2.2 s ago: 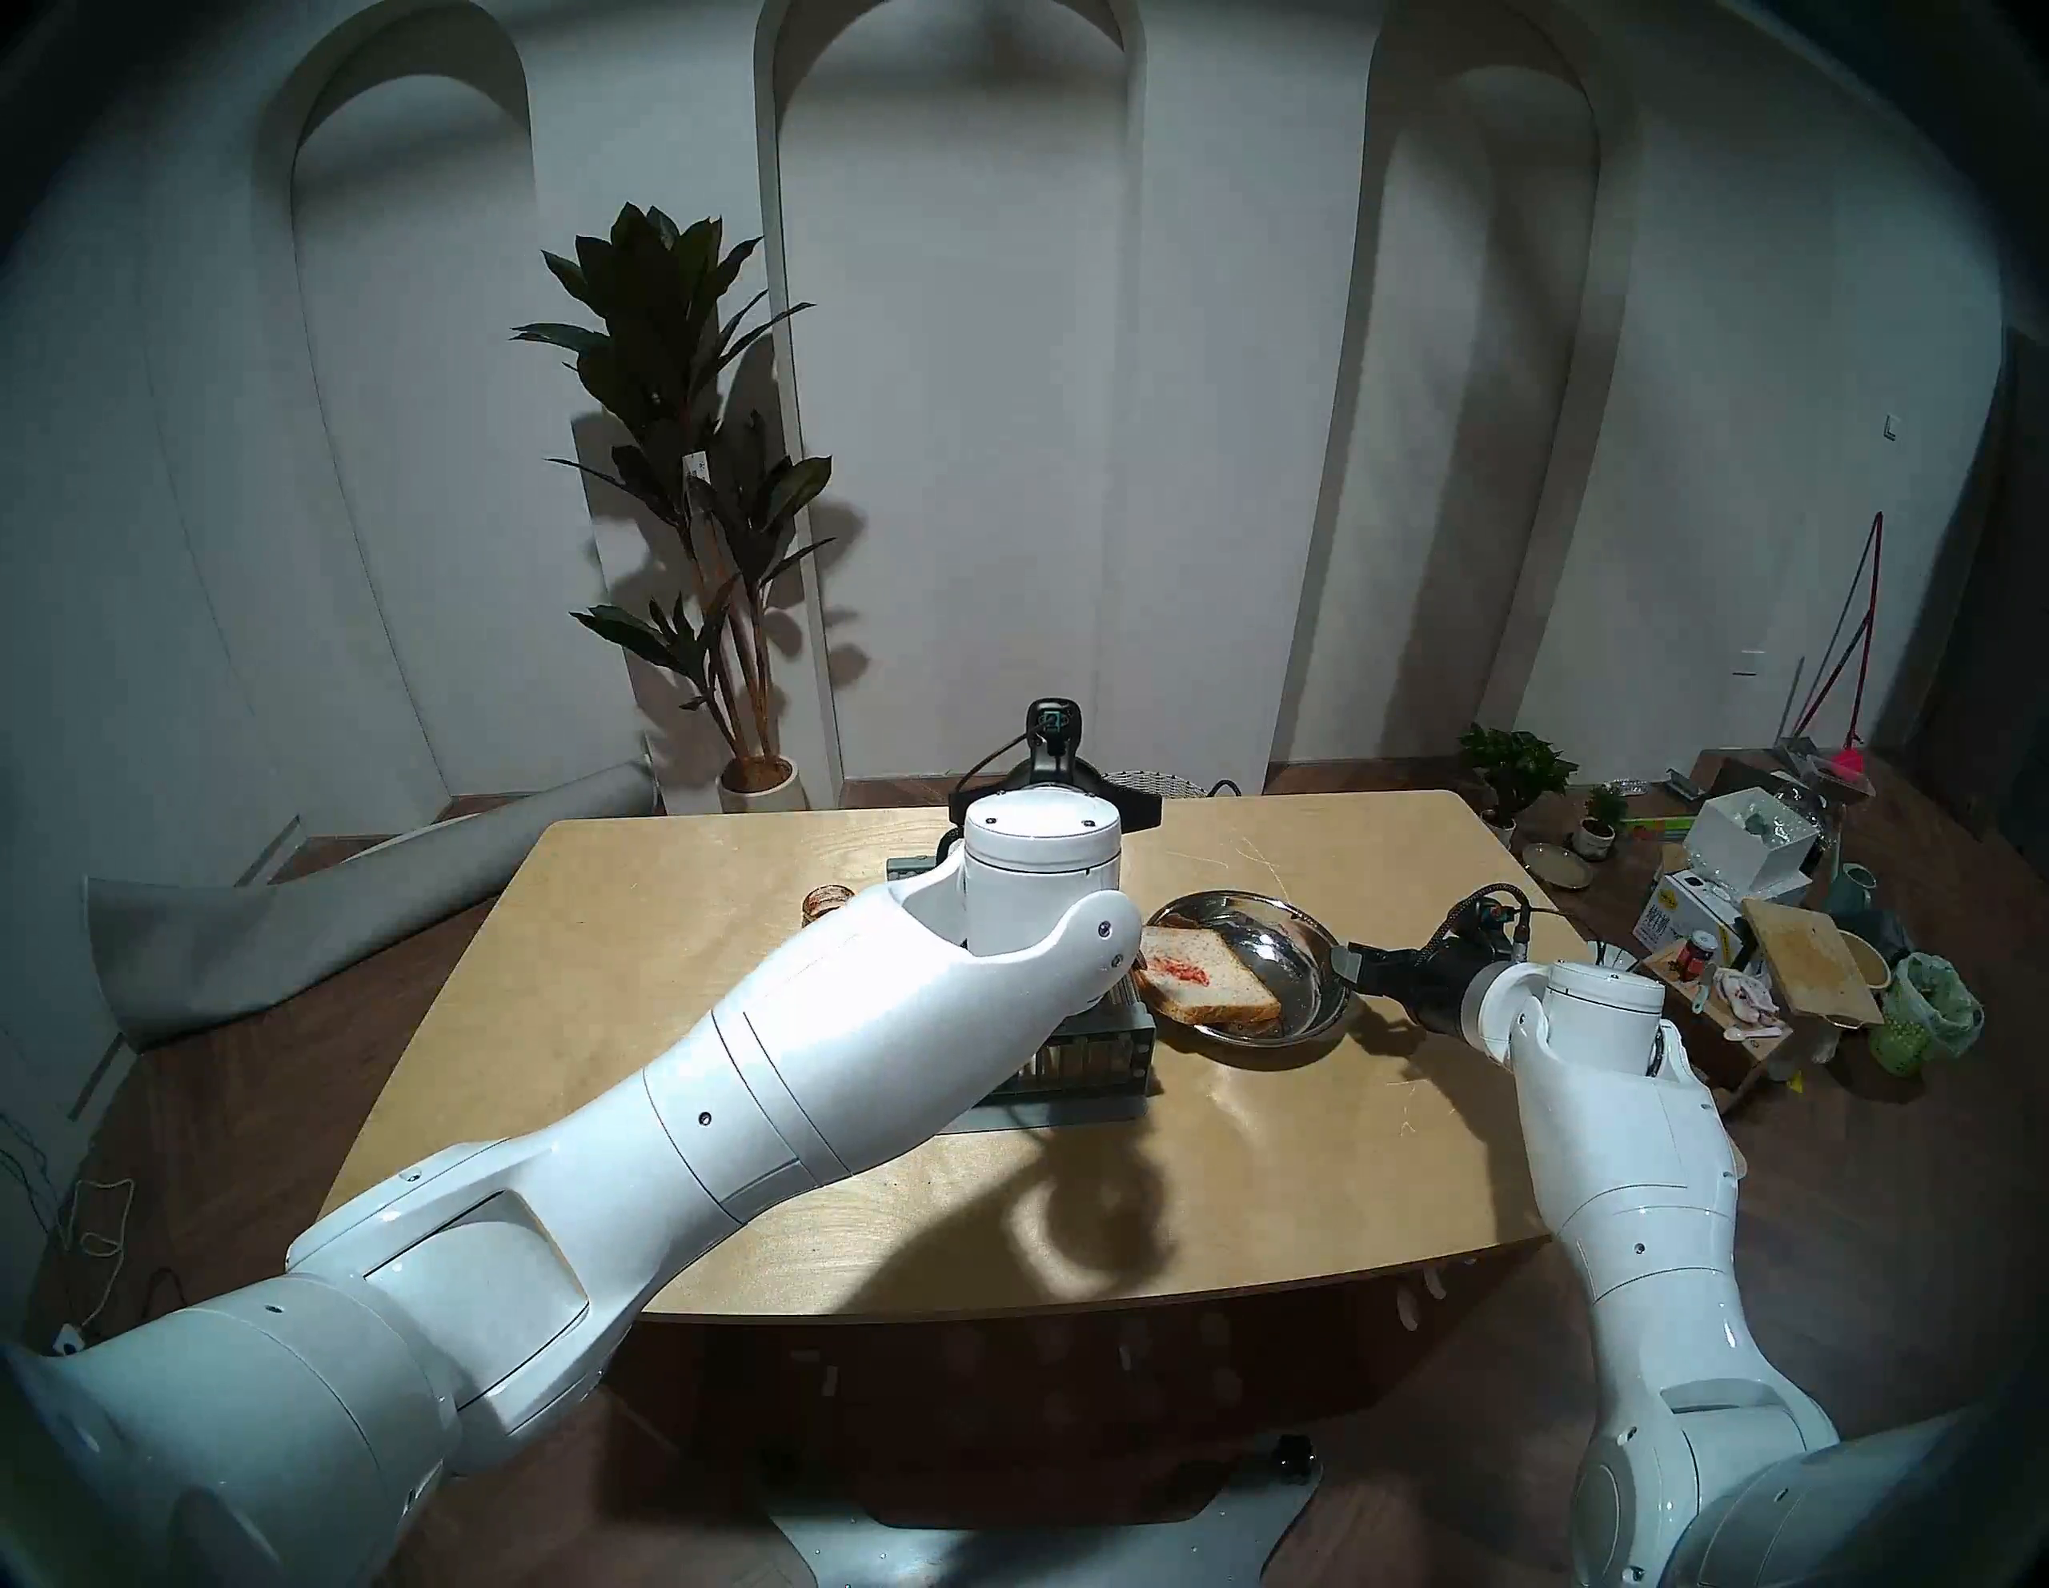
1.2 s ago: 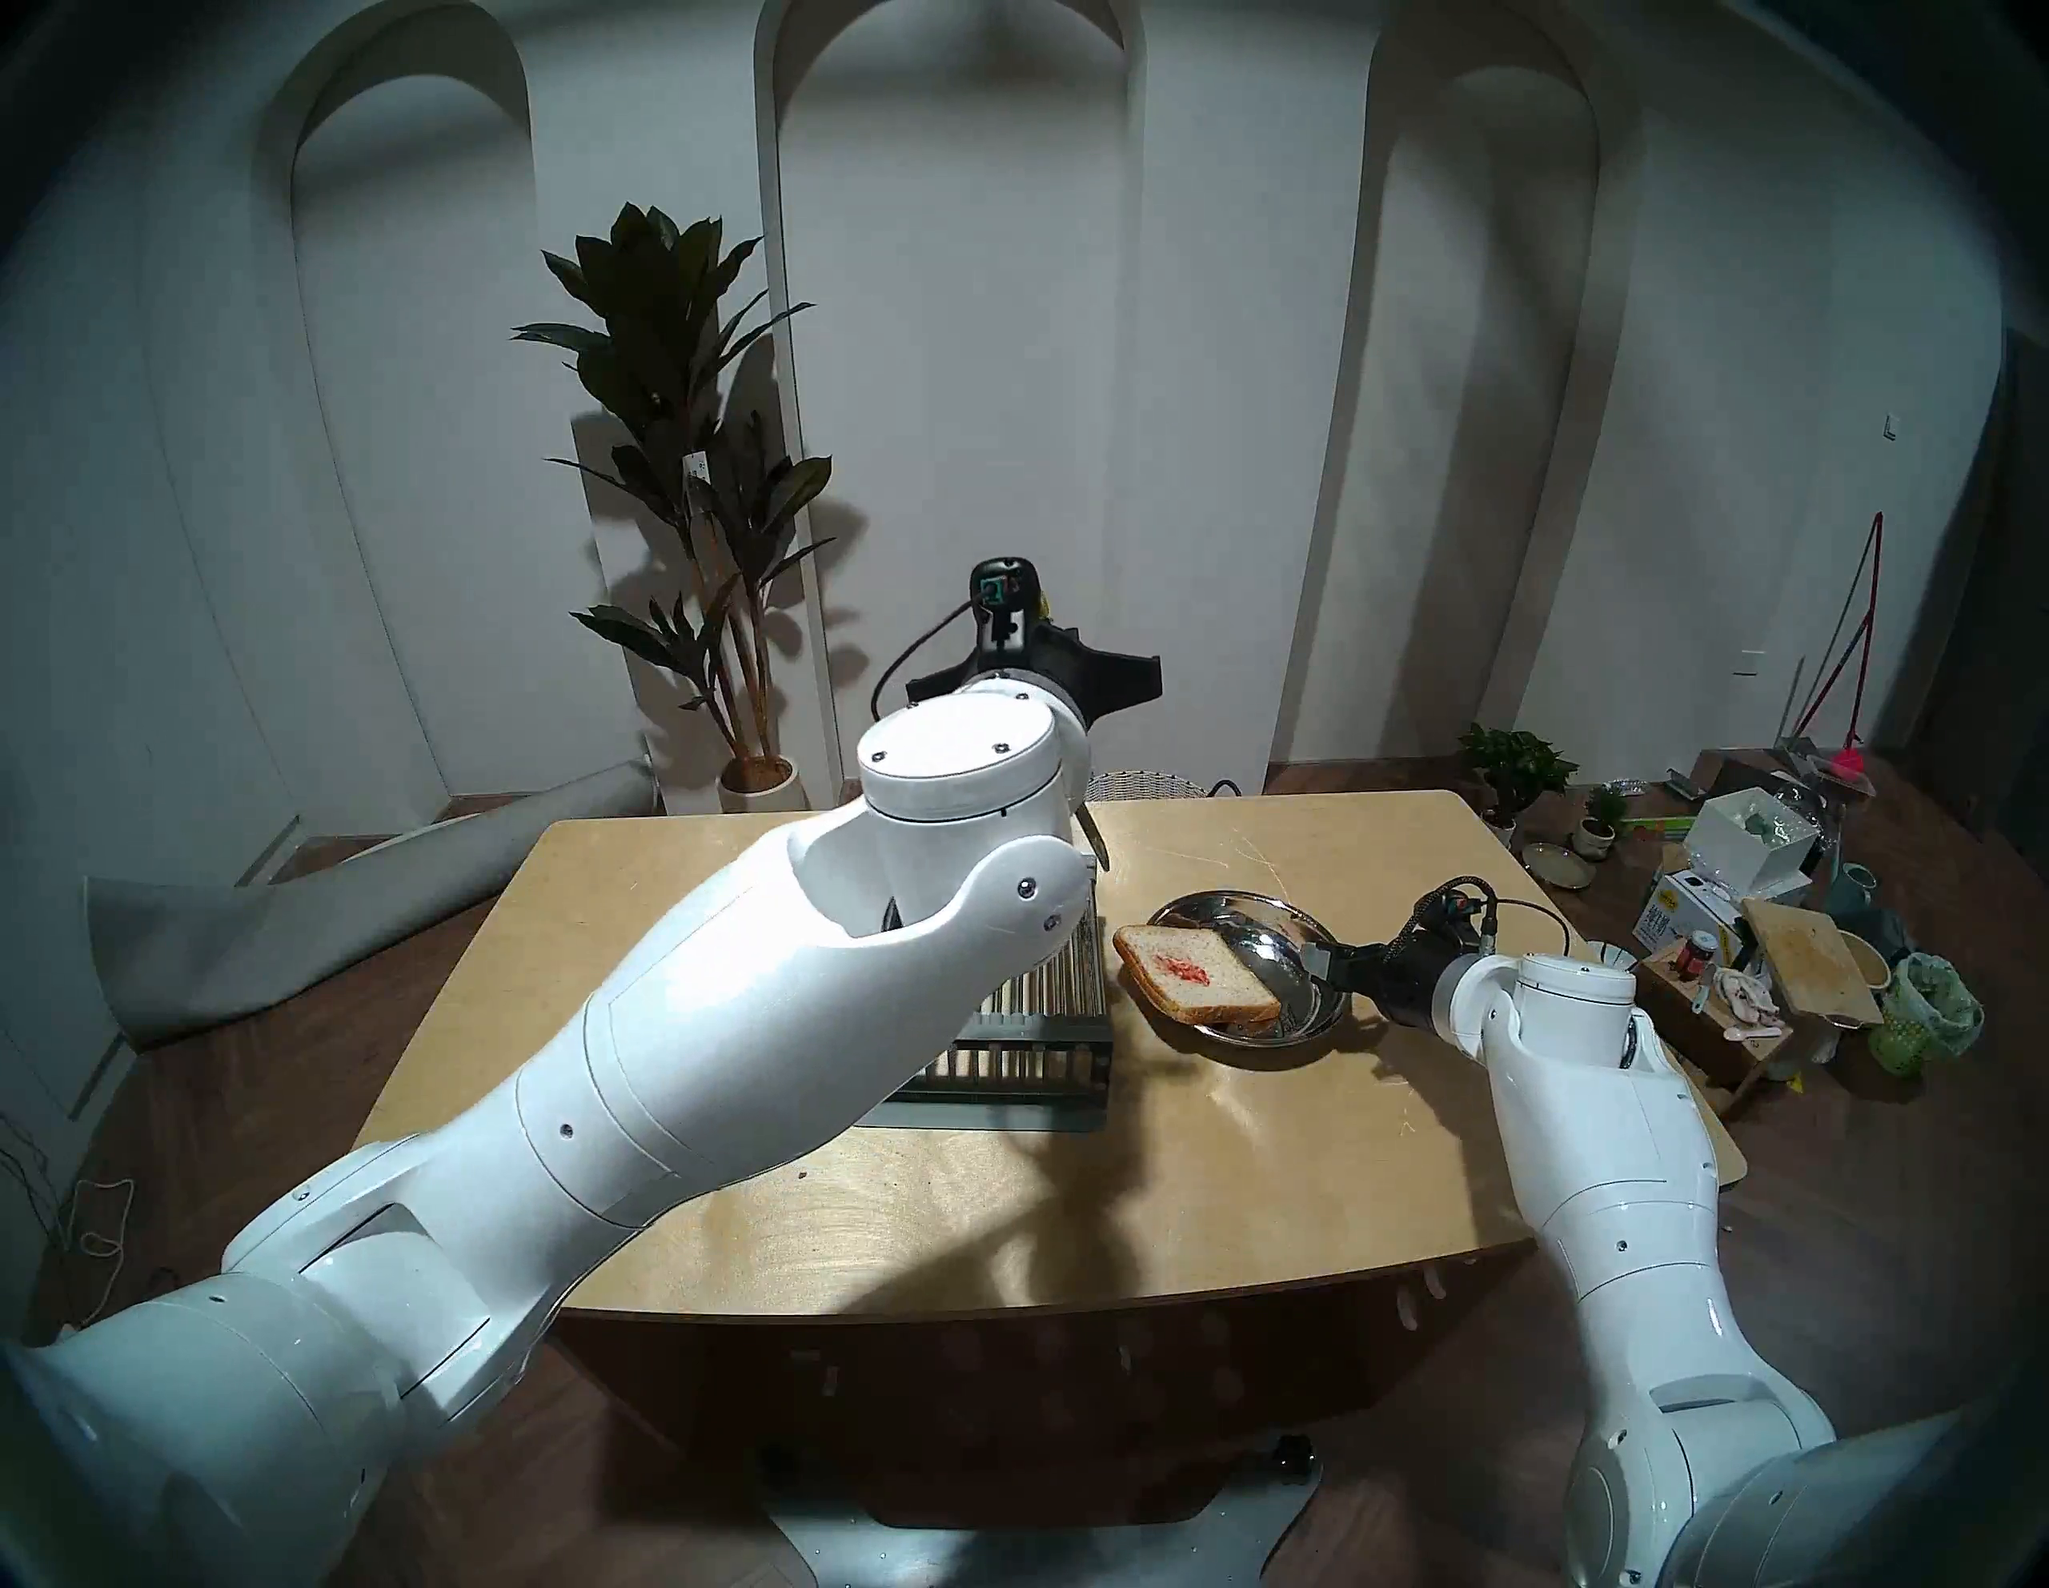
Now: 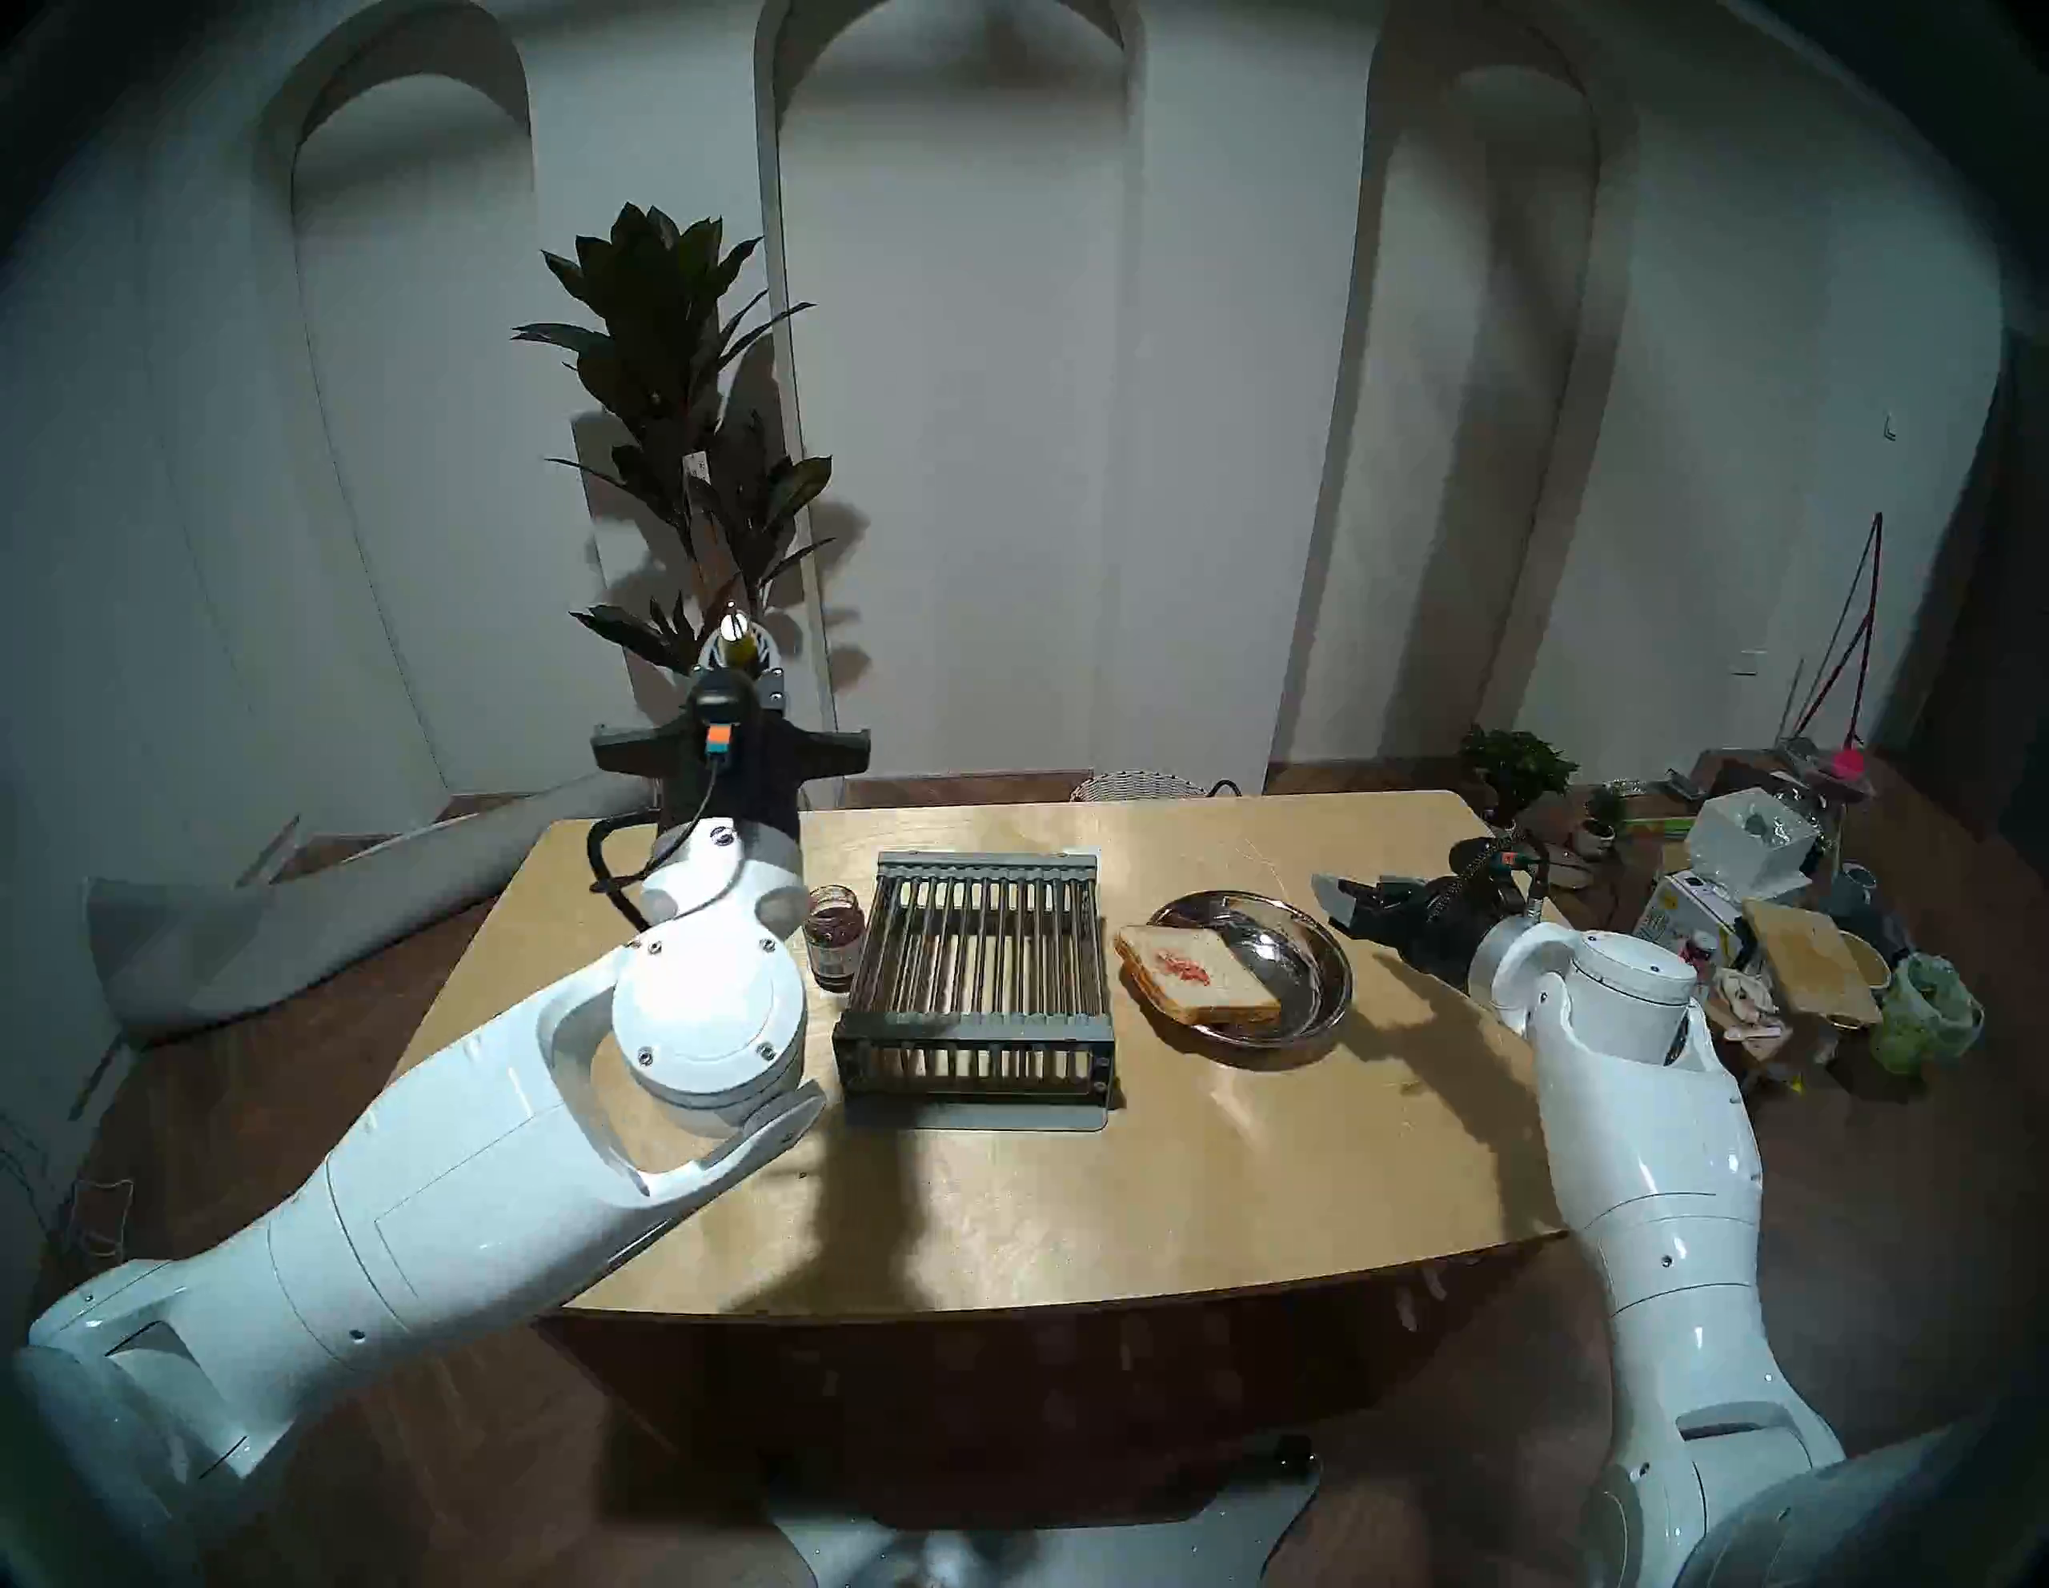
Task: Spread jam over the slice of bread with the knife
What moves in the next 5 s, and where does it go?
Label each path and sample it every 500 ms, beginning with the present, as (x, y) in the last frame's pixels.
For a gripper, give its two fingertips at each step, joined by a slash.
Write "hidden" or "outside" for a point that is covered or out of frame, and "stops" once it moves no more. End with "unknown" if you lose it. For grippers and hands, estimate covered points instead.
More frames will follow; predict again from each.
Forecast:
knife with yellow handle: (739, 653) (637, 704) (551, 723) (626, 757) (701, 791) (765, 796) (839, 823) (887, 852) (902, 866) (913, 879) (917, 906)
robot's left gripper: (725, 625)/(735, 625) (629, 658)/(639, 659) (539, 681)/(549, 680) (488, 694)/(496, 691) (656, 716)/(666, 717) (766, 741)/(776, 744) (844, 757)/(854, 759) (889, 793)/(899, 796) (906, 805)/(915, 808) (915, 819)/(923, 823) (925, 852)/(932, 855)
robot's right gripper: (1366, 876)/(1303, 876) (1390, 889)/(1328, 887) (1395, 881)/(1334, 880) (1382, 881)/(1320, 884) (1380, 876)/(1316, 880) (1391, 869)/(1326, 871) (1391, 866)/(1327, 868) stops

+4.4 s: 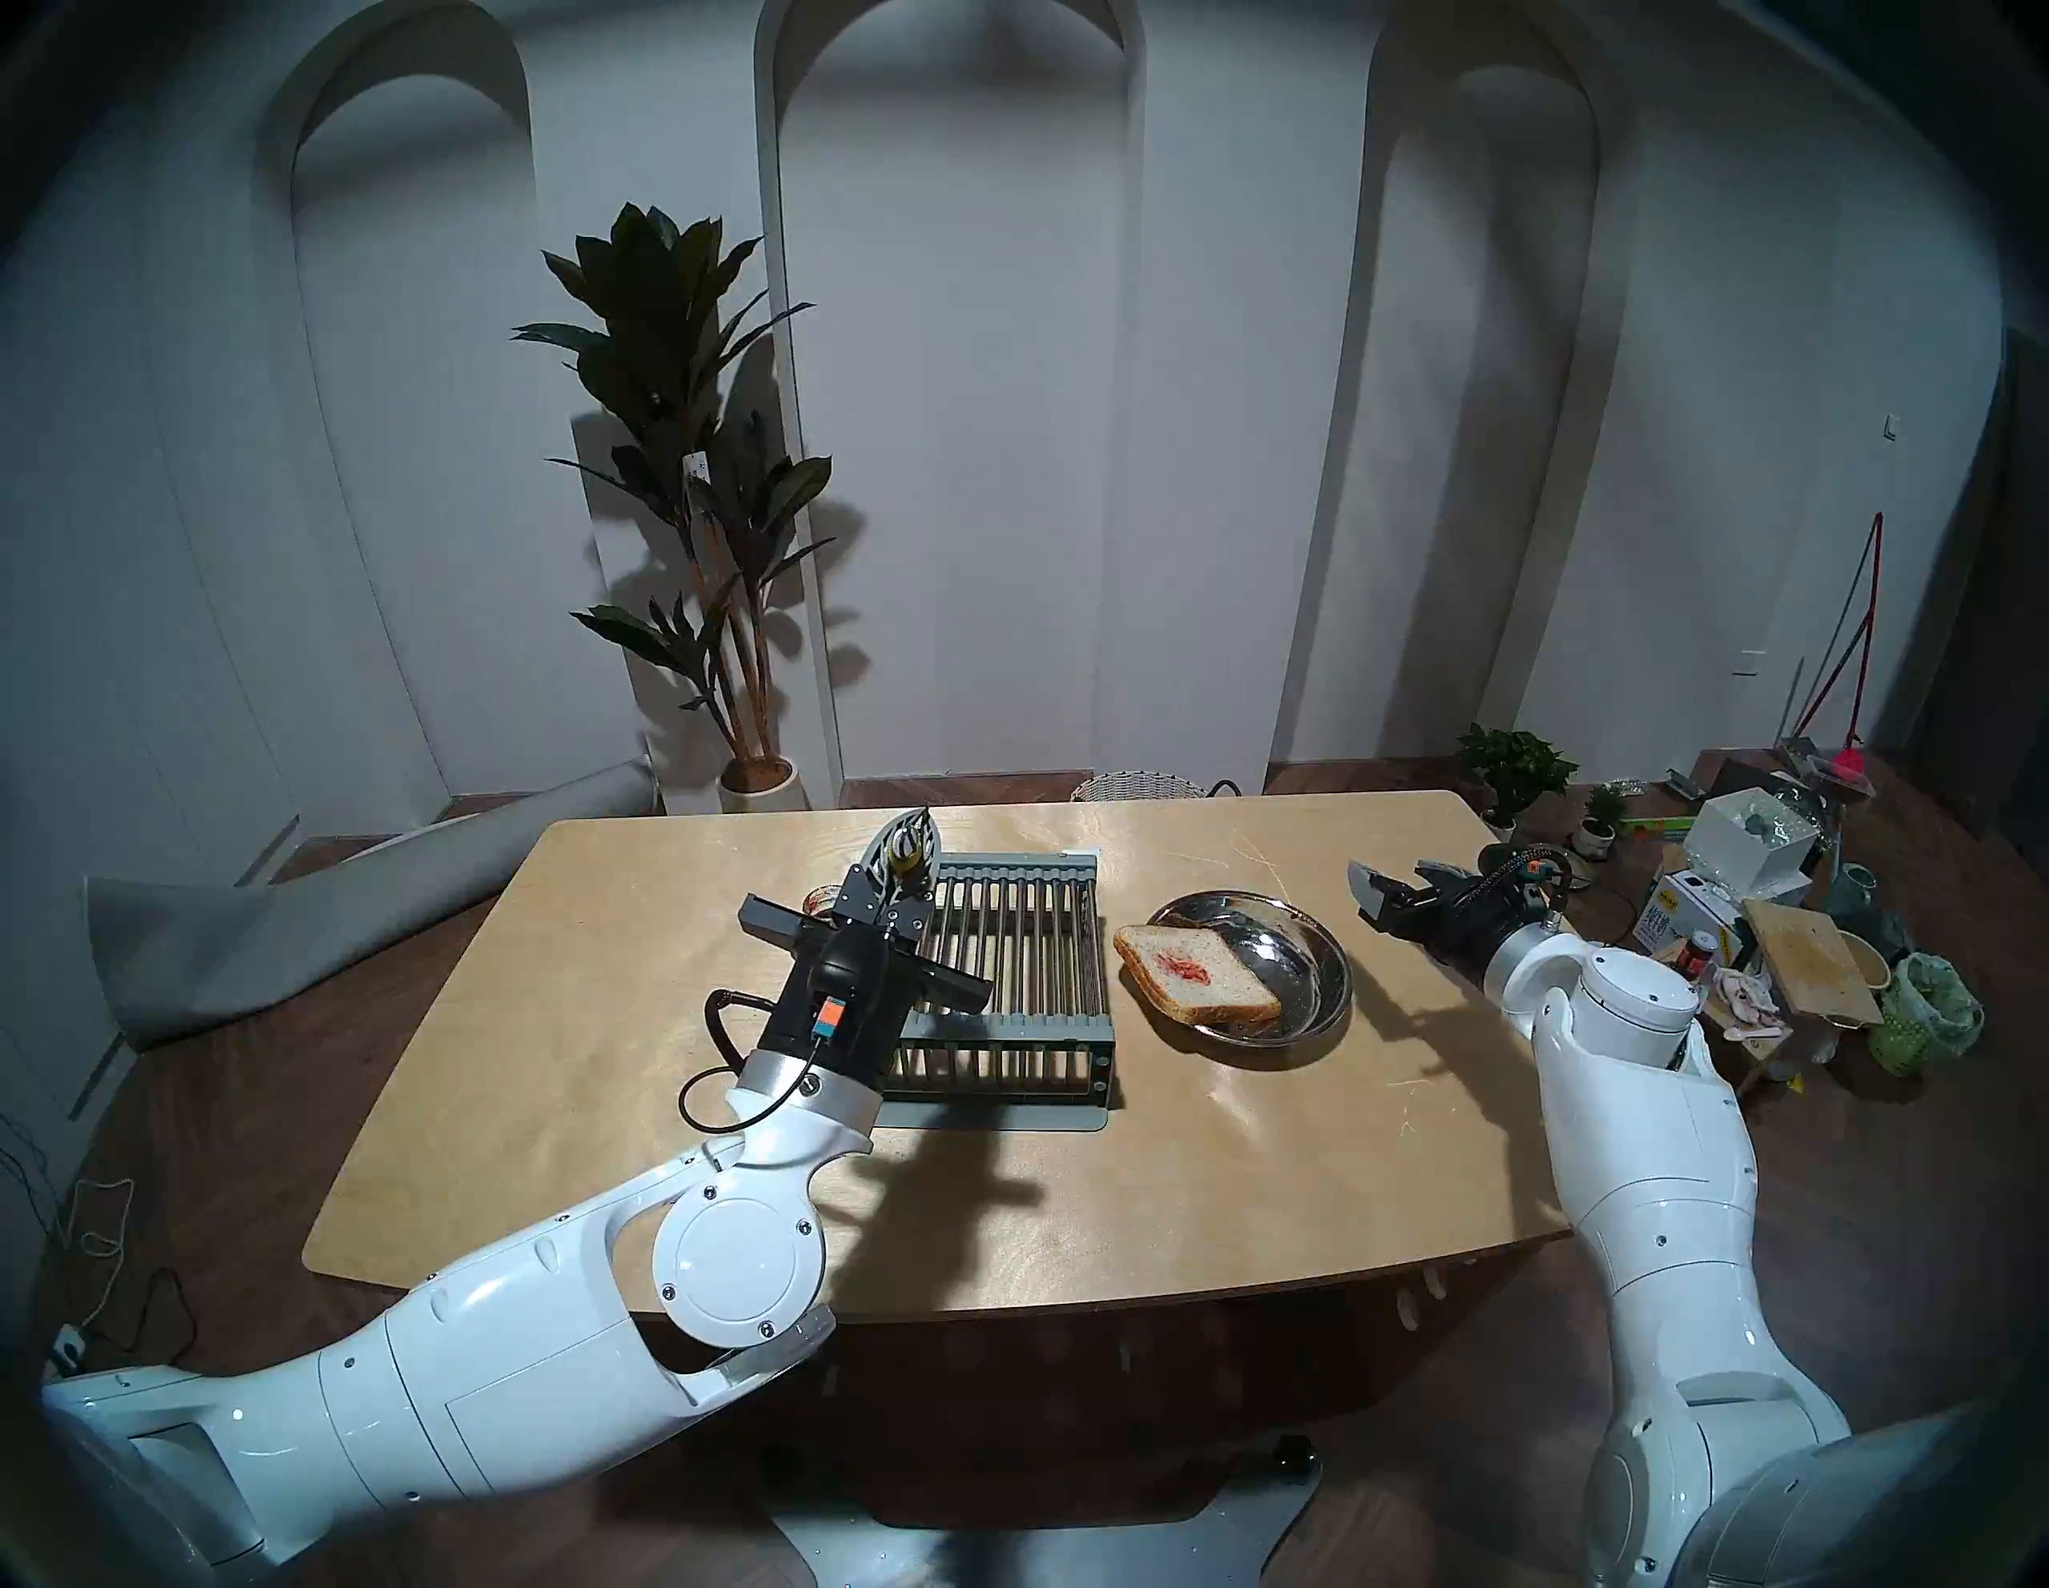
knife with yellow handle: (912, 874) (916, 901) (918, 924) (915, 936) (912, 948) (925, 996) stops
robot's left gripper: (913, 814)/(922, 818) (924, 846)/(932, 850) (930, 864)/(937, 868) (930, 875)/(937, 878) (913, 886)/(922, 889) (875, 877)/(944, 899) (830, 815)/(945, 840) (688, 729)/(808, 749) (594, 770)/(701, 804) (549, 822)/(645, 856) (508, 848)/(594, 862)
robot's right gripper: (1403, 859)/(1338, 861) (1406, 860)/(1341, 862) (1410, 865)/(1345, 866) (1418, 870)/(1352, 871) (1409, 873)/(1343, 874) (1403, 874)/(1339, 877) (1403, 874)/(1338, 877) (1409, 836)/(1340, 848) (1451, 853)/(1378, 856) (1455, 854)/(1383, 848) (1428, 842)/(1354, 841)

